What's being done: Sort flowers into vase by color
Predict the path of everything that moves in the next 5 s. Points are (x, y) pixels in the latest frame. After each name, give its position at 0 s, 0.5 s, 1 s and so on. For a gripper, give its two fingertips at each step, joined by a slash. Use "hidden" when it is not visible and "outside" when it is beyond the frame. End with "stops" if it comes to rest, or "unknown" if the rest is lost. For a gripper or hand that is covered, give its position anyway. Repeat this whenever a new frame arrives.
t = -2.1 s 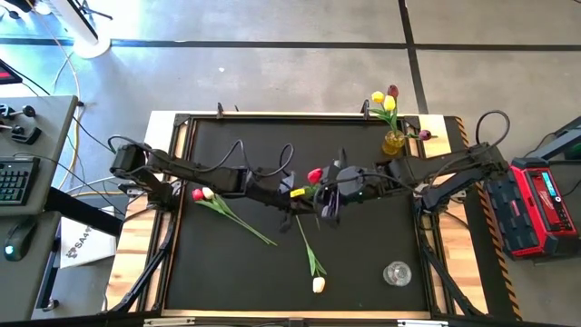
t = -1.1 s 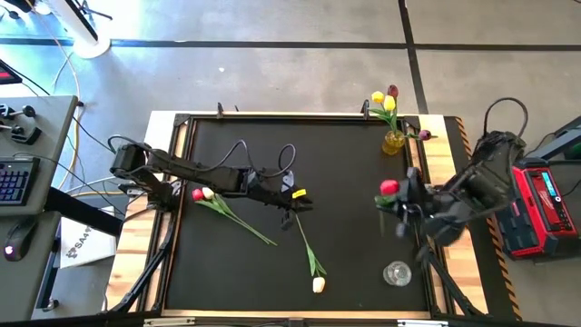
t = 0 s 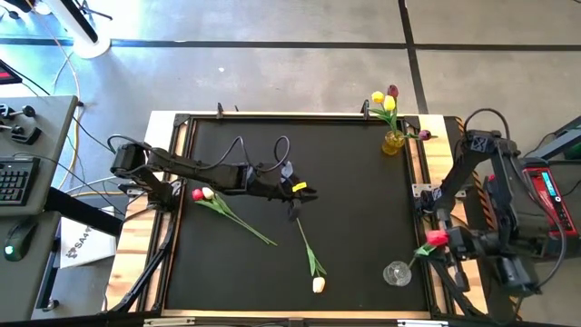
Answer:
red tulip: (426, 249) (424, 255) (407, 263) (389, 268) stops
left gripper: (318, 190)/(318, 197) (317, 188)/(318, 195) (316, 187)/(318, 193) (316, 183)/(318, 189) (315, 179)/(317, 185) (314, 178)/(317, 185) (316, 188)/(316, 194) (314, 194)/(312, 200) (310, 196)/(307, 202) (305, 213)/(300, 220) (307, 235)/(300, 240)
right gripper: (425, 250)/(427, 253) (423, 253)/(424, 259) (419, 257)/(420, 268) (420, 256)/(421, 272) (420, 254)/(421, 268) (416, 243)/(418, 255) (396, 199)/(396, 210) (373, 184)/(369, 192) (346, 179)/(341, 188) (334, 185)/(329, 194) (333, 184)/(329, 193)

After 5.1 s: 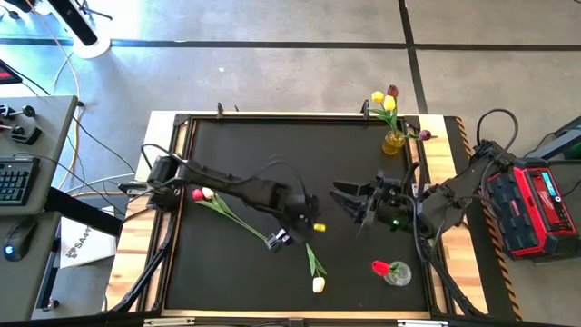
cream tulip: (310, 253) (310, 253) (311, 253) (314, 252) (318, 254) (316, 257) (312, 259) (312, 250) (324, 231) (335, 212) (367, 201)
left gripper: (308, 239)/(300, 243) (312, 248)/(303, 253) (311, 250)/(306, 253) (314, 250)/(310, 252) (314, 247)/(311, 249) (309, 246)/(306, 248) (304, 246)/(301, 248) (307, 241)/(303, 242) (319, 228)/(313, 231) (331, 215)/(324, 219) (334, 211)/(328, 216)
right gripper: (333, 183)/(329, 193) (331, 191)/(327, 200) (328, 194)/(324, 204) (327, 194)/(323, 204) (327, 194)/(323, 205) (326, 194)/(322, 206) (327, 202)/(324, 216) (329, 214)/(327, 227) (330, 212)/(328, 221) (330, 210)/(328, 215) (357, 204)/(356, 208)

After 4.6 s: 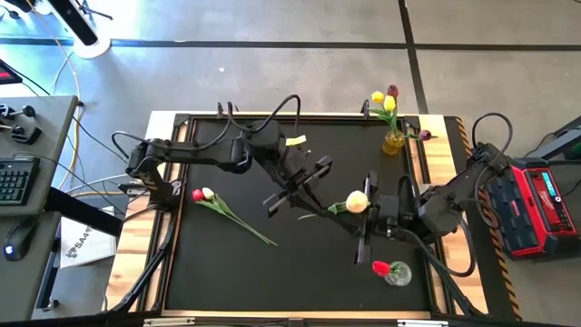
cream tulip: (338, 208) (374, 200) (389, 213) (425, 229) (430, 240) (427, 245) (428, 244) (425, 243) (418, 244) stops
left gripper: (333, 213)/(326, 217) (334, 210)/(329, 216) (333, 199)/(331, 204) (334, 188)/(333, 194) (336, 175)/(337, 182) (341, 167)/(342, 173) (344, 170)/(345, 176) stops
right gripper: (330, 210)/(329, 214) (364, 202)/(363, 206) (385, 218)/(385, 222) (418, 234)/(418, 238) (422, 246)/(423, 250) (419, 251)/(421, 255) (419, 251)/(421, 254) (417, 250)/(418, 253) (412, 249)/(413, 253) stops

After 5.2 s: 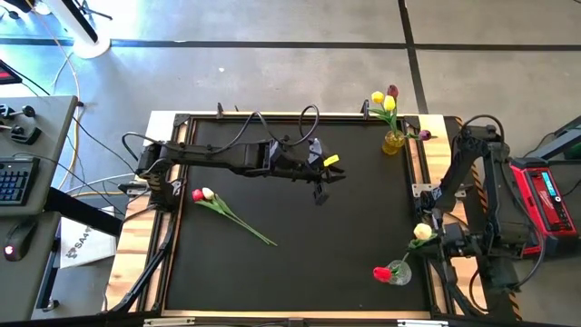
red tulip: (389, 273) (389, 275) (398, 285) (399, 289) stops
cream tulip: (418, 243) (414, 251) (412, 258) (418, 276) (399, 276) stops
left gripper: (344, 170)/(346, 176) (344, 175)/(346, 182) (342, 176)/(344, 182) (334, 179)/(335, 185) (326, 183)/(327, 190) (310, 191)/(308, 197) (279, 204)/(274, 210) (256, 223)/(246, 229) (238, 221)/(227, 228) (232, 215)/(222, 223) (229, 210)/(219, 219)
right gripper: (409, 248)/(411, 252) (408, 256)/(409, 260) (408, 258)/(410, 267) (414, 268)/(421, 281) (409, 267)/(414, 282) (421, 277)/(434, 292) (410, 237)/(419, 251) (405, 205)/(409, 220) (400, 193)/(404, 208) stops

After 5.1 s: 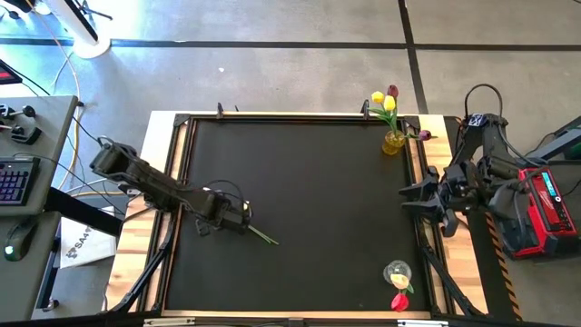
pinkish-red tulip: (226, 213) (226, 214) (228, 216) (230, 224) (230, 230) (233, 228) (235, 225) (237, 221) (265, 193) (296, 182) (319, 188)
small white tulip: (236, 216) (236, 216) (239, 216) (248, 221) (257, 234) (262, 241) (265, 245) (269, 250) stops
left gripper: (229, 209)/(219, 218) (226, 209)/(220, 216) (226, 212)/(223, 215) (231, 214)/(226, 217) (236, 217)/(231, 219) (239, 216)/(235, 219) (241, 215)/(237, 219) (243, 215)/(240, 218) (267, 195)/(266, 198) (298, 189)/(298, 192) (321, 195)/(321, 199)
right gripper: (398, 191)/(401, 205) (398, 191)/(400, 205) (398, 189)/(401, 203) (399, 183)/(403, 198) (401, 174)/(403, 188) (402, 171)/(404, 184) (403, 170)/(405, 181) (405, 168)/(406, 178) (391, 175)/(392, 185) (364, 186)/(362, 196) (342, 188)/(340, 198)

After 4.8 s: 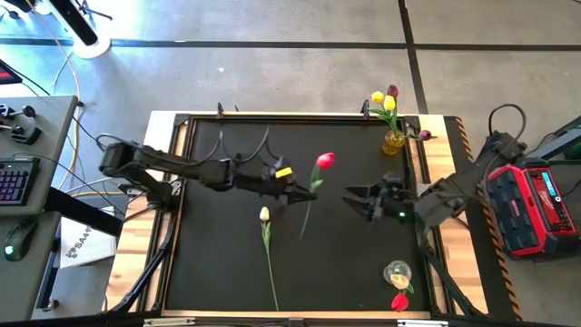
pinkish-red tulip: (314, 188) (326, 188) (336, 187) (338, 188) (362, 191) (388, 209) (398, 219) (395, 230) (394, 239) (407, 249) (397, 249)
left gripper: (317, 195)/(317, 199) (328, 194)/(327, 198) (337, 194)/(335, 198) (335, 197)/(334, 203) (329, 197)/(327, 205) (311, 183)/(312, 192) (305, 182)/(306, 190) (303, 185)/(304, 194) (303, 183)/(305, 191) (304, 183)/(307, 190) (295, 199)/(293, 207)
right gripper: (345, 188)/(342, 199) (338, 187)/(336, 197) (333, 187)/(332, 195) (334, 189)/(334, 193) (357, 191)/(357, 194) (384, 210)/(385, 213) (396, 222)/(398, 225) (395, 232)/(397, 235) (396, 238)/(398, 242) (405, 241)/(412, 256) (412, 238)/(420, 254)

